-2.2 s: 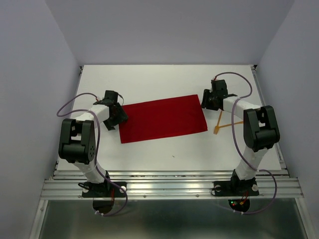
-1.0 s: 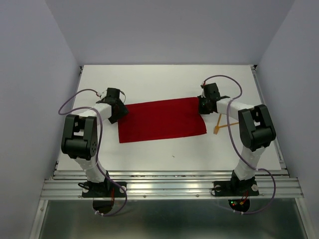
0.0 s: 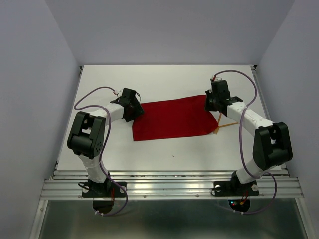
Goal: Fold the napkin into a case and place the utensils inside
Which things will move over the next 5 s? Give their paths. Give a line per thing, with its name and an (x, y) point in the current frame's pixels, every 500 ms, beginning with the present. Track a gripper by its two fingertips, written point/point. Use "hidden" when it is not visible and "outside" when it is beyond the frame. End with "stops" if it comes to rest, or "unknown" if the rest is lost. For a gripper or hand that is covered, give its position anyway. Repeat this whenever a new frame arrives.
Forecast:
red cloth napkin: (173, 119) (171, 119) (169, 120) (163, 122) (158, 123) stops
robot's left gripper: (134, 119)/(142, 114) (134, 119)/(143, 114) (134, 121)/(142, 116) (123, 120)/(131, 115) (127, 119)/(135, 113) (132, 118)/(140, 113) (140, 115)/(147, 111) (134, 119)/(142, 115) (130, 122)/(132, 121) (134, 121)/(134, 121) (136, 121)/(136, 121)
robot's right gripper: (206, 106)/(206, 106) (201, 107)/(201, 107) (188, 105)/(188, 105) (175, 107)/(175, 107) (163, 110)/(163, 110) (151, 112)/(151, 112) (148, 113)/(148, 113) (147, 114)/(147, 114) (146, 115)/(146, 115) (144, 112)/(144, 112) (142, 115)/(142, 115)

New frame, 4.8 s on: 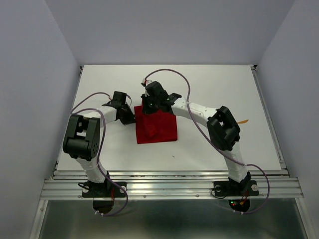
robot's left gripper: (135, 121)/(135, 121) (136, 121)/(136, 121) (136, 121)/(136, 121) (136, 121)/(136, 121) (136, 121)/(136, 121) (130, 123)/(130, 123) (130, 119)/(130, 119) (139, 125)/(139, 125) (139, 124)/(139, 124) (139, 121)/(139, 121) (138, 108)/(138, 108)
robot's right gripper: (142, 112)/(142, 112) (140, 114)/(140, 114) (138, 117)/(138, 117) (135, 115)/(135, 115) (134, 118)/(137, 116) (140, 112)/(147, 111) (170, 119)/(170, 119) (173, 133)/(173, 133) (168, 134)/(168, 134) (170, 134)/(170, 134) (174, 134)/(174, 134)

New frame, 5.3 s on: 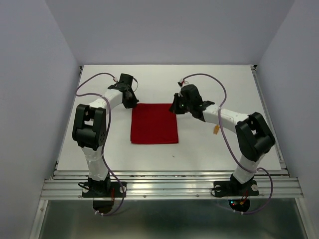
red cloth napkin: (154, 123) (154, 122) (160, 129) (167, 134) stops
robot's left gripper: (135, 106)/(135, 106) (135, 107)/(135, 107) (140, 116)/(140, 116) (144, 118)/(144, 118) (152, 116)/(152, 116) (149, 111)/(149, 111) (144, 119)/(144, 119) (140, 113)/(140, 113) (121, 108)/(123, 108) (121, 113)/(125, 111) (123, 113)/(126, 112)
robot's right gripper: (170, 110)/(170, 110) (173, 105)/(173, 105) (178, 110)/(178, 110) (175, 109)/(175, 109) (167, 111)/(167, 111) (171, 105)/(171, 105) (177, 114)/(177, 114) (167, 117)/(169, 116) (151, 154)/(156, 150) (150, 158)/(156, 152) (150, 158)/(153, 154)

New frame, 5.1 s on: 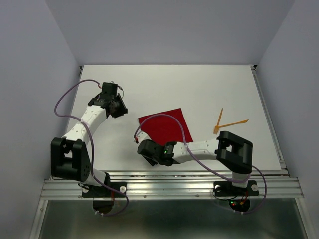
robot's left gripper: (124, 114)/(127, 112) (125, 113)/(128, 112) (125, 113)/(128, 112) (125, 114)/(128, 112) (126, 115)/(129, 114) (126, 115)/(130, 114) (127, 115)/(130, 114) (128, 115)/(131, 114) stops
robot's right gripper: (150, 157)/(153, 154) (152, 153)/(152, 153) (147, 155)/(151, 152) (149, 155)/(149, 155) (150, 152)/(150, 152) (153, 137)/(153, 137) (160, 124)/(160, 124) (169, 115)/(169, 115) (171, 111)/(171, 111) (174, 109)/(174, 109) (175, 108)/(175, 108)

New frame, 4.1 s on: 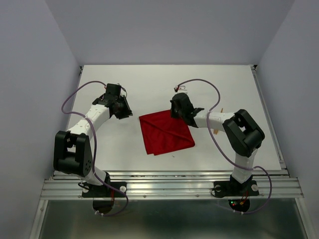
robot's left gripper: (129, 116)/(132, 114) (129, 116)/(132, 114) (130, 116)/(133, 115) (131, 117)/(134, 115) (137, 117)/(140, 116) (145, 118)/(148, 117) (146, 117)/(149, 116) (148, 117)/(151, 116) (154, 120)/(157, 119) (151, 119)/(154, 118) (147, 116)/(150, 115)
robot's right gripper: (172, 110)/(172, 110) (174, 108)/(174, 108) (176, 108)/(176, 108) (176, 108)/(176, 108) (175, 109)/(179, 109) (185, 117)/(187, 117) (187, 132)/(187, 132) (188, 138)/(188, 138) (183, 133)/(183, 133) (175, 131)/(175, 131) (173, 127)/(173, 127)

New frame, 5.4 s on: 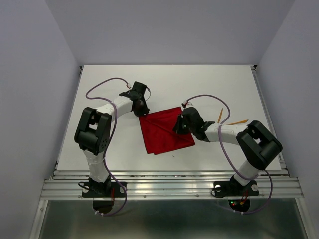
robot's left gripper: (144, 114)/(147, 114) (144, 115)/(146, 114) (141, 114)/(143, 113) (141, 118)/(144, 117) (141, 116)/(143, 116) (142, 117)/(145, 116) (143, 117)/(146, 116) (151, 116)/(154, 115) (155, 119)/(157, 118) (153, 119)/(156, 119) (154, 116)/(156, 115)
robot's right gripper: (173, 129)/(173, 129) (175, 127)/(175, 127) (184, 132)/(184, 132) (187, 136)/(187, 136) (190, 140)/(190, 140) (189, 136)/(189, 136) (189, 140)/(189, 140) (176, 128)/(176, 128) (171, 130)/(171, 130) (174, 121)/(174, 121) (172, 125)/(172, 125)

